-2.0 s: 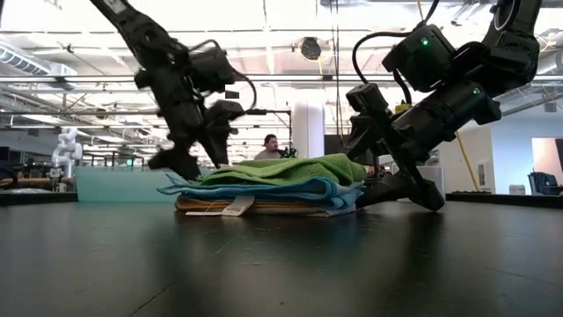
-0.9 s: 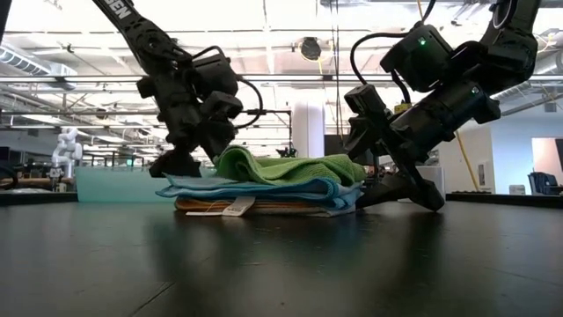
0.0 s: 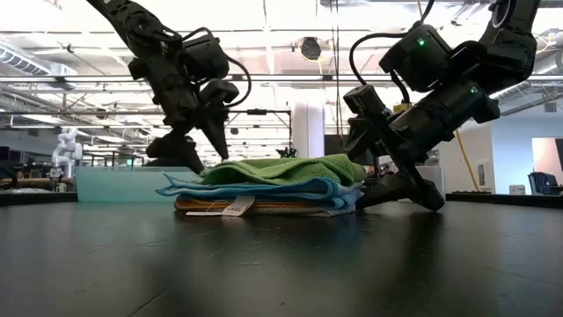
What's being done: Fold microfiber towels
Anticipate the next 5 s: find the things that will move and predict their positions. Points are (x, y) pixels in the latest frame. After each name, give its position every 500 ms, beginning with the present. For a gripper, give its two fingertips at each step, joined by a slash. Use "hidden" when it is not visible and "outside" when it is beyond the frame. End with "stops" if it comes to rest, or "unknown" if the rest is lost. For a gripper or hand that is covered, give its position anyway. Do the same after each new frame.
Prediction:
robot's left gripper: (205, 176)/(225, 158) (214, 172)/(232, 153) (201, 180)/(227, 163) (214, 183)/(240, 159) (222, 192)/(248, 170) (221, 192)/(248, 170) (222, 192)/(248, 173) (227, 180)/(245, 161) (209, 164)/(224, 154) (206, 165)/(219, 152) (193, 180)/(216, 167)
robot's right gripper: (342, 192)/(367, 221) (338, 187)/(362, 216) (335, 182)/(358, 212) (336, 185)/(359, 214) (345, 199)/(370, 225) (351, 212)/(373, 231) (360, 219)/(362, 220) (373, 232)/(374, 233) (370, 229)/(371, 230) (363, 223)/(364, 224) (362, 223)/(364, 224)

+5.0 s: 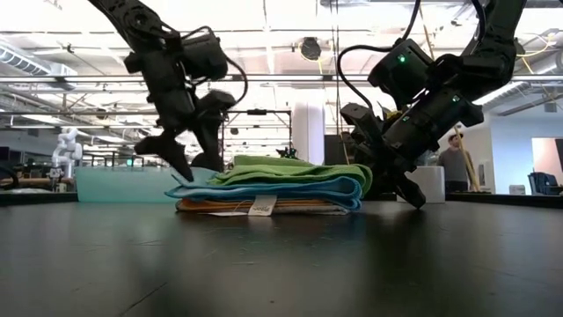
robot's left gripper: (193, 180)/(216, 167) (218, 199)/(250, 174) (209, 169)/(233, 145) (204, 178)/(229, 159) (211, 175)/(237, 155) (207, 177)/(234, 157) (219, 202)/(256, 175) (199, 209)/(230, 193) (194, 206)/(223, 184) (222, 118)/(241, 93) (228, 133)/(250, 108)
robot's right gripper: (362, 223)/(364, 224) (363, 223)/(364, 224) (363, 223)/(364, 224) (362, 222)/(363, 223) (359, 219)/(360, 220) stops

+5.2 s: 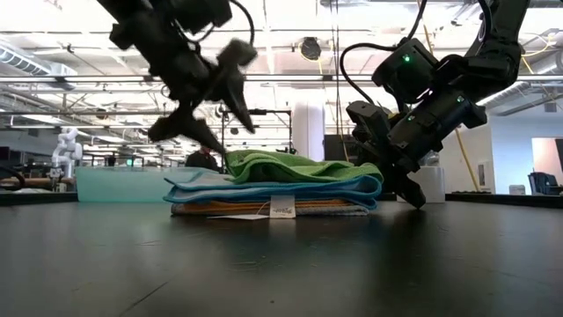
green microfiber towel: (301, 169) (299, 171) (299, 171) (299, 171) (298, 171) (301, 171) (312, 171) (313, 171) (310, 171) (310, 171) (313, 166)
blue microfiber towel: (274, 188) (274, 189) (274, 189) (274, 189) (273, 189) (277, 189) (286, 189) (288, 189) (287, 189) (287, 189) (299, 184)
orange microfiber towel: (266, 206) (266, 206) (266, 206) (266, 206) (266, 206) (269, 206) (277, 206) (279, 206) (277, 206) (277, 206) (288, 204)
gray microfiber towel: (271, 211) (271, 211) (271, 211) (271, 211) (271, 211) (274, 211) (281, 211) (283, 211) (281, 211) (281, 211) (292, 209)
robot's left gripper: (229, 153)/(253, 130) (178, 200)/(208, 188) (205, 158)/(230, 141) (209, 156)/(234, 137) (205, 161)/(230, 144) (188, 167)/(213, 155) (196, 167)/(220, 155) (195, 166)/(220, 154) (198, 173)/(223, 159) (181, 196)/(209, 186) (245, 212)/(272, 193)
robot's right gripper: (356, 216)/(357, 217) (356, 216)/(357, 217) (357, 217)/(358, 218) (360, 220)/(364, 224) (359, 218)/(366, 226) (358, 218)/(366, 225) (354, 199)/(361, 208) (356, 205)/(363, 213) (351, 205)/(358, 213) stops

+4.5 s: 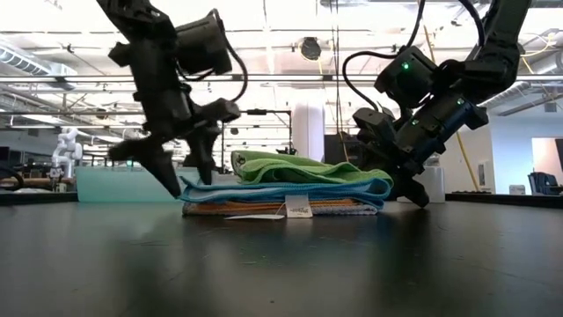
green microfiber towel: (310, 171) (313, 166) (312, 161) (290, 151) (244, 132) (198, 112) (160, 104) (158, 135) (157, 150) (150, 144) (143, 139)
blue microfiber towel: (287, 189) (299, 184) (306, 179) (288, 171) (239, 156) (190, 141) (150, 134) (143, 157) (139, 168) stops
orange microfiber towel: (277, 206) (288, 204) (294, 201) (275, 193) (233, 175) (190, 157) (154, 149) (144, 176) (141, 186) stops
gray microfiber towel: (281, 211) (292, 209) (298, 207) (280, 200) (239, 183) (199, 165) (165, 157) (155, 182) (148, 192) stops
robot's left gripper: (181, 196)/(209, 186) (245, 212)/(272, 193) (252, 212)/(255, 210) (254, 189)/(257, 187) (216, 112)/(218, 110) (182, 110)/(184, 109) (136, 123)/(138, 122) (116, 145)/(119, 145) (97, 145)/(121, 151) (97, 120)/(120, 123) (90, 116)/(114, 121)
robot's right gripper: (350, 204)/(357, 212) (349, 202)/(356, 210) (350, 203)/(356, 210) (324, 180)/(324, 181) (266, 96)/(266, 97) (217, 93)/(217, 94) (194, 110)/(194, 110) (196, 141)/(196, 141) (194, 145)/(203, 155) (209, 111)/(217, 122) (194, 106)/(203, 118)

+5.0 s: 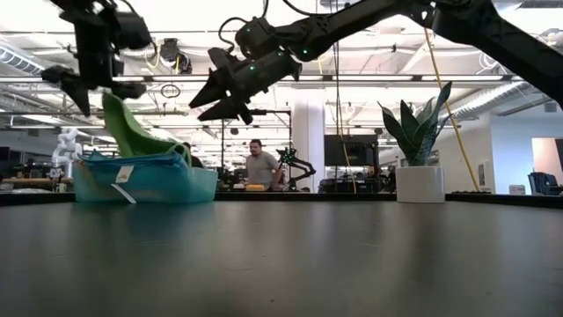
green microfiber towel: (143, 139) (143, 143) (143, 146) (143, 151) (144, 157) (144, 163) stops
robot's left gripper: (90, 116)/(114, 121) (93, 138)/(120, 143) (91, 142)/(116, 148) (81, 140)/(111, 149) (71, 120)/(101, 133) (85, 101)/(115, 111) (99, 92)/(130, 91) (104, 79)/(134, 73) (114, 78)/(143, 70) (139, 84)/(166, 81) (145, 128)/(161, 136)
robot's right gripper: (194, 106)/(203, 118) (200, 114)/(208, 125) (199, 114)/(206, 125) (197, 111)/(203, 122) (197, 111)/(203, 122) (197, 110)/(203, 121) (200, 131)/(207, 140) (205, 129)/(211, 137) (201, 128)/(201, 128) (267, 53)/(267, 53) (320, 34)/(320, 34)

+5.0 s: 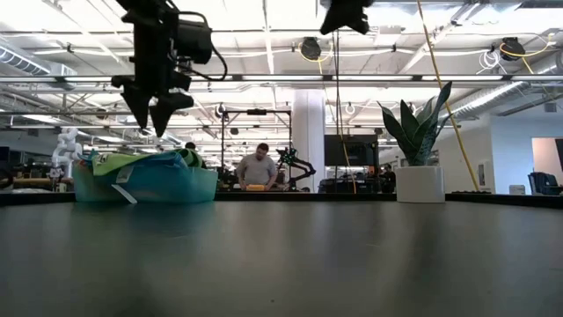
robot's left gripper: (145, 128)/(161, 136) (136, 129)/(145, 135) (142, 140)/(151, 142) (122, 152)/(128, 156) (125, 160)/(129, 163) (121, 160)/(121, 160) (130, 158)/(130, 158) (131, 157)/(136, 160) (142, 142)/(155, 147) (165, 166)/(173, 167) (170, 173)/(173, 174)
robot's right gripper: (320, 34)/(320, 34) (359, 74)/(359, 74) (365, 75)/(365, 75) (359, 66)/(359, 66) (358, 64)/(358, 64) (358, 64)/(358, 64) (358, 64)/(358, 64) (353, 56)/(353, 56) stops

